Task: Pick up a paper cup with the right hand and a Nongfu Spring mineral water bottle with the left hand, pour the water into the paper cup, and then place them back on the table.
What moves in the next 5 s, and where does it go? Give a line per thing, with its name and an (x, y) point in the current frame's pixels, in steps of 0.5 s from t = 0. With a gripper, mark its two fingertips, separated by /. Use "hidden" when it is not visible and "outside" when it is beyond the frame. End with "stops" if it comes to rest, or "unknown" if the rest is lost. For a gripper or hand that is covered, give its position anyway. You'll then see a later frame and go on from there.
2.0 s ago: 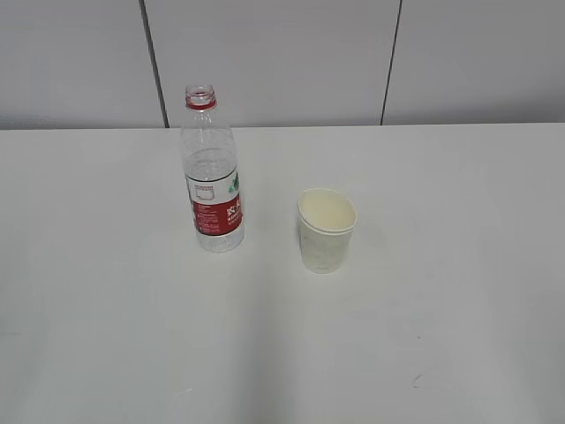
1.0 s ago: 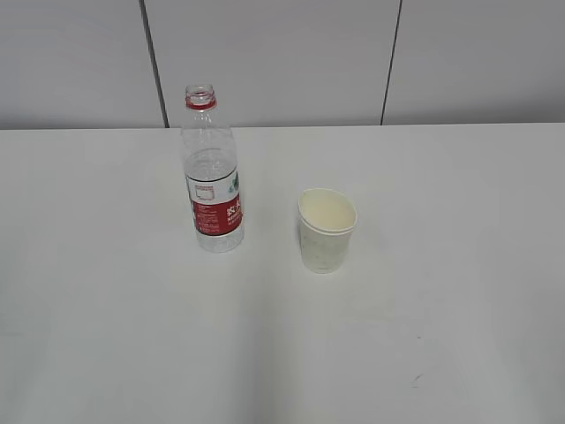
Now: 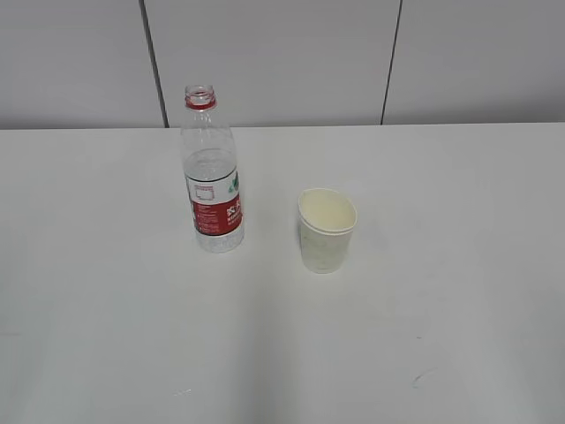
robot's left gripper: outside outside outside outside outside outside/(9, 146) (38, 195)/(73, 203) (76, 208)/(106, 218) (78, 209)/(108, 219) (78, 209)/(108, 219) (84, 211)/(113, 222)
robot's right gripper: outside outside outside outside outside (459, 167)/(511, 149) (387, 231)/(424, 207) (352, 251)/(385, 228) (327, 261)/(354, 234) (307, 252)/(331, 224) (303, 256)/(325, 227)

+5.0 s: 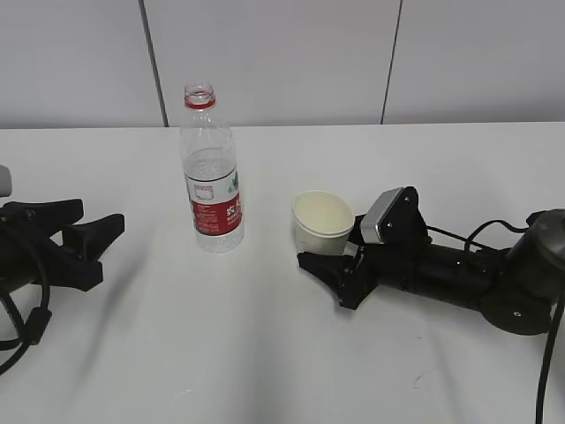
clear water bottle with red label: (212, 175) (212, 175) (212, 175) (211, 174) (211, 173) (209, 172) (206, 167) (203, 153) (196, 133) (197, 139) (196, 146)
white paper cup: (322, 232) (323, 229) (324, 219) (325, 215) (325, 210) (325, 209) (321, 209) (317, 208) (312, 215) (305, 220) (298, 223)
robot's left gripper: (84, 211)/(113, 222) (91, 207)/(119, 220) (149, 212)/(176, 228) (190, 195)/(222, 213) (203, 190)/(234, 206) (202, 197)/(231, 211) (207, 198)/(226, 208) (195, 163)/(216, 177) (180, 139)/(200, 159) (176, 140)/(194, 163) (176, 139)/(191, 164)
robot's right gripper: (303, 256)/(325, 227) (305, 252)/(324, 228) (309, 231)/(329, 208) (310, 229)/(331, 207) (308, 226)/(328, 202) (306, 227)/(327, 205) (302, 227)/(321, 202) (297, 231)/(314, 204) (297, 237)/(314, 211) (294, 238)/(310, 212) (279, 246)/(295, 219)

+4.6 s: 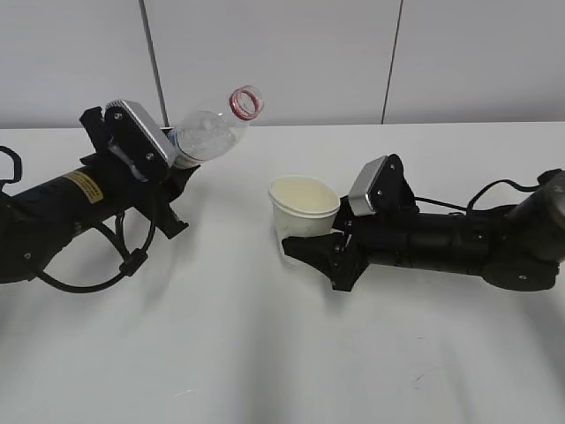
clear water bottle with red label: (197, 141) (196, 147) (196, 152) (197, 152) (199, 153) (200, 154) (201, 155) (201, 155) (201, 154) (200, 152) (199, 149)
white paper cup: (303, 221) (296, 224) (293, 231) (292, 237) (289, 241) (288, 244) (287, 247) (287, 250) (286, 252) (287, 252) (293, 235)
robot's left gripper: (176, 140)/(193, 163) (175, 138)/(189, 164) (173, 137)/(184, 163) (170, 134)/(179, 161) (171, 127)/(178, 153) (171, 127)/(177, 153) (172, 121)/(176, 148) (172, 121)/(176, 147) (172, 120)/(176, 146) (172, 115)/(176, 141) (173, 115)/(180, 142)
robot's right gripper: (287, 242)/(302, 216) (279, 246)/(295, 219) (279, 253)/(294, 225) (281, 258)/(295, 230) (280, 261)/(293, 233) (277, 266)/(289, 237) (277, 270)/(289, 240) (278, 275)/(288, 244) (279, 275)/(289, 245) (279, 276)/(289, 245) (279, 263)/(292, 234)

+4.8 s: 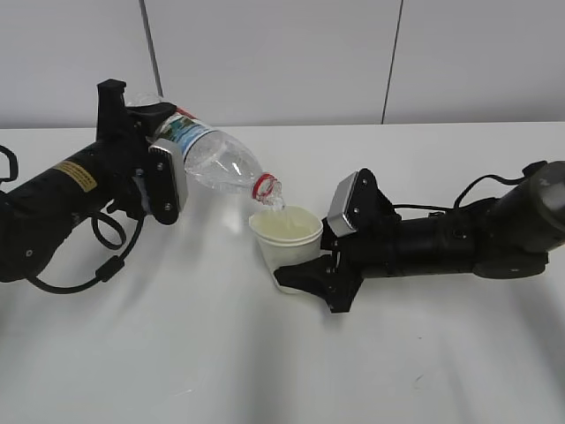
clear water bottle with red label: (200, 152) (195, 141) (190, 131) (197, 143) (212, 172) (213, 175) stops
white paper cup: (287, 249) (307, 206) (327, 164) (340, 160) (349, 182) (347, 187) stops
robot's left gripper: (172, 115)/(176, 141) (184, 131)/(198, 157) (176, 145)/(199, 157) (194, 161)/(217, 169) (213, 205)/(232, 214) (213, 205)/(235, 215) (189, 224)/(223, 241) (90, 191)/(134, 202) (52, 172)/(96, 180) (32, 145)/(71, 149) outside/(14, 180)
robot's right gripper: (279, 272)/(290, 242) (277, 244)/(292, 214) (298, 183)/(322, 162) (331, 176)/(359, 164) (330, 194)/(357, 183) (327, 202)/(356, 189) (345, 218)/(384, 204) (434, 201)/(478, 201) (439, 172)/(478, 170) (475, 152)/(520, 150) (483, 173)/(531, 173)

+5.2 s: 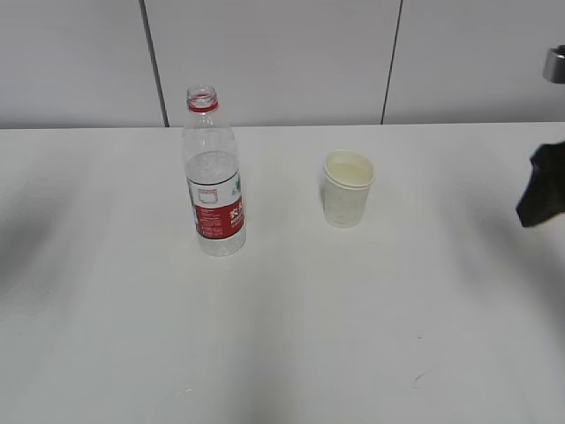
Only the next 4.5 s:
robot's right gripper: (528, 212)/outside outside outside outside stops

